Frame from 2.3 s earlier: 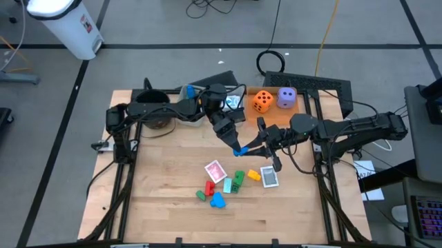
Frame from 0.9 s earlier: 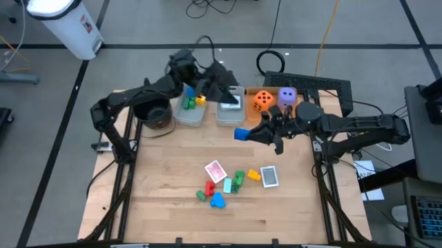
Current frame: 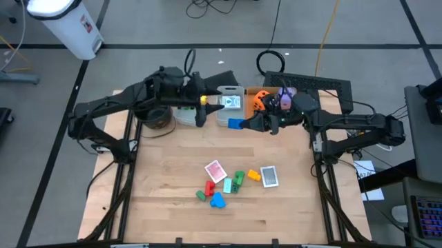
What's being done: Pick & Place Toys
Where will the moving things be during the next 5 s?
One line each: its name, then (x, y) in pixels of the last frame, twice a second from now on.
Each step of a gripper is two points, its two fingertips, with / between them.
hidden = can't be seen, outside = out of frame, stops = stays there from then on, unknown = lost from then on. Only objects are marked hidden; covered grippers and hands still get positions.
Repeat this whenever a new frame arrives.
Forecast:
blue toy block: (236, 124) (228, 120) (226, 118) (225, 117) (224, 116) (224, 115) (223, 112) (209, 95) (192, 80) (190, 85) (191, 93)
robot's left gripper: (222, 93)/(224, 106) (218, 97)/(220, 112) (224, 106)/(225, 121) (222, 109)/(222, 123) (224, 110)/(225, 122) (227, 112)/(227, 120) (227, 111)/(228, 119) (211, 94)/(213, 101) (189, 75)/(193, 79) (191, 94)/(196, 97) (189, 99)/(193, 101)
robot's right gripper: (239, 124)/(239, 124) (231, 120)/(231, 120) (226, 120)/(226, 120) (227, 117)/(226, 118) (227, 117)/(227, 117) (227, 117)/(227, 117) (230, 112)/(227, 112) (235, 98)/(231, 100) (235, 96)/(231, 97) (232, 99)/(228, 100) (229, 104)/(227, 105)

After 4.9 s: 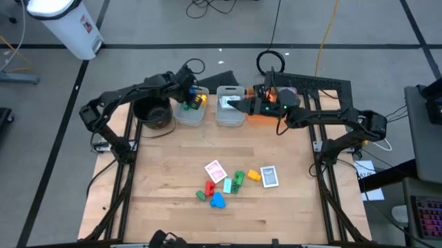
blue toy block: (191, 93) hidden hidden hidden hidden hidden hidden (198, 114) stops
robot's left gripper: (188, 97)/(193, 100) (192, 105)/(196, 107) (195, 108)/(199, 110) (195, 107)/(200, 110) (195, 111)/(200, 113) (194, 113)/(198, 116) (194, 111)/(200, 114) (194, 96)/(199, 99) (182, 60)/(185, 63) (154, 56)/(154, 62) (165, 86)/(166, 93)

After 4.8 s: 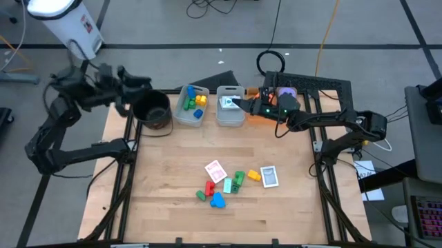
robot's left gripper: (155, 78)/(156, 85) (180, 112)/(179, 119) (186, 140)/(186, 147) (195, 154)/(195, 161) (200, 169)/(200, 175) (205, 177)/(205, 184) (206, 175)/(207, 181) (208, 172)/(208, 179) (208, 172)/(208, 178) (209, 166)/(210, 173) (210, 165)/(211, 171)
robot's right gripper: (232, 100)/(232, 100) (231, 101)/(231, 101) (230, 111)/(229, 110) (221, 157)/(221, 153) (247, 194)/(247, 186) (255, 180)/(258, 174) (251, 173)/(254, 166) (253, 177)/(257, 168) stops

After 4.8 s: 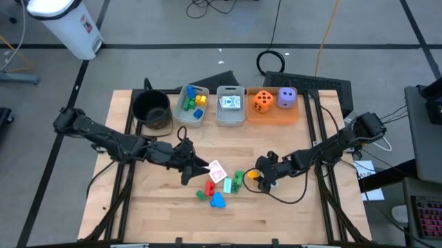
yellow toy block: (254, 175) (254, 174) (254, 173) (253, 172) (247, 169) (236, 156) (233, 152) (233, 151) stops
robot's left gripper: (210, 165)/(211, 171) (210, 165)/(211, 171) (210, 165)/(211, 171) (210, 165)/(211, 171) (211, 162)/(213, 166) (217, 160)/(220, 161) (227, 152)/(229, 152) stops
robot's right gripper: (254, 178)/(257, 170) (252, 178)/(254, 170) (253, 176)/(255, 171) (253, 176)/(254, 171) (246, 173)/(247, 169) (236, 158)/(237, 153) (233, 156)/(234, 150) (233, 155)/(234, 150) (232, 153)/(233, 148) stops

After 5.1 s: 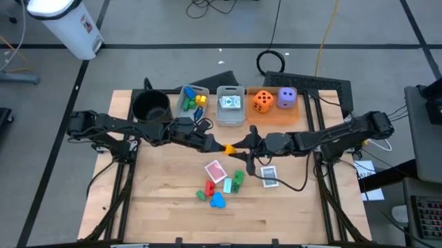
yellow toy block: (229, 149) (229, 151) (229, 151) (229, 144) (226, 114) (225, 86) (232, 87) (235, 92) stops
robot's left gripper: (225, 150)/(227, 149) (225, 152)/(226, 152) (227, 151)/(227, 151) (227, 145)/(227, 145) (225, 117)/(225, 117) (222, 84)/(222, 84) (231, 85)/(231, 85) (234, 87)/(234, 87) stops
robot's right gripper: (229, 153)/(230, 148) (227, 154)/(228, 149) (226, 157)/(228, 146) (231, 153)/(232, 141) (243, 126)/(246, 115) (234, 103)/(237, 94) (234, 97)/(236, 89) (234, 94)/(236, 85) (237, 88)/(238, 81) stops

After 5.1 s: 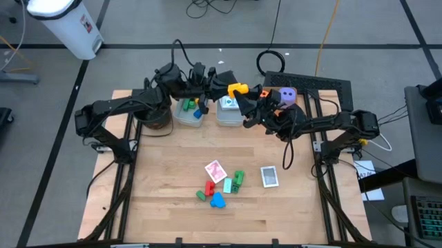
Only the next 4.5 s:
yellow toy block: (238, 90) (237, 90) (243, 84) (249, 79) (250, 92) (246, 101) (239, 107) stops
robot's left gripper: (236, 90)/(236, 90) (235, 89)/(235, 90) (236, 88)/(234, 93) (235, 83)/(232, 92) (228, 77)/(226, 87) (233, 90)/(231, 103) (233, 96)/(237, 104) (235, 96)/(243, 102) (238, 91)/(246, 97) (243, 96)/(249, 102)
robot's right gripper: (234, 89)/(236, 83) (233, 90)/(234, 86) (234, 90)/(235, 86) (245, 80)/(247, 75) (251, 88)/(253, 84) (238, 115)/(237, 111) (235, 111)/(236, 105) (234, 109)/(235, 103) (234, 109)/(235, 103) (232, 112)/(232, 106)

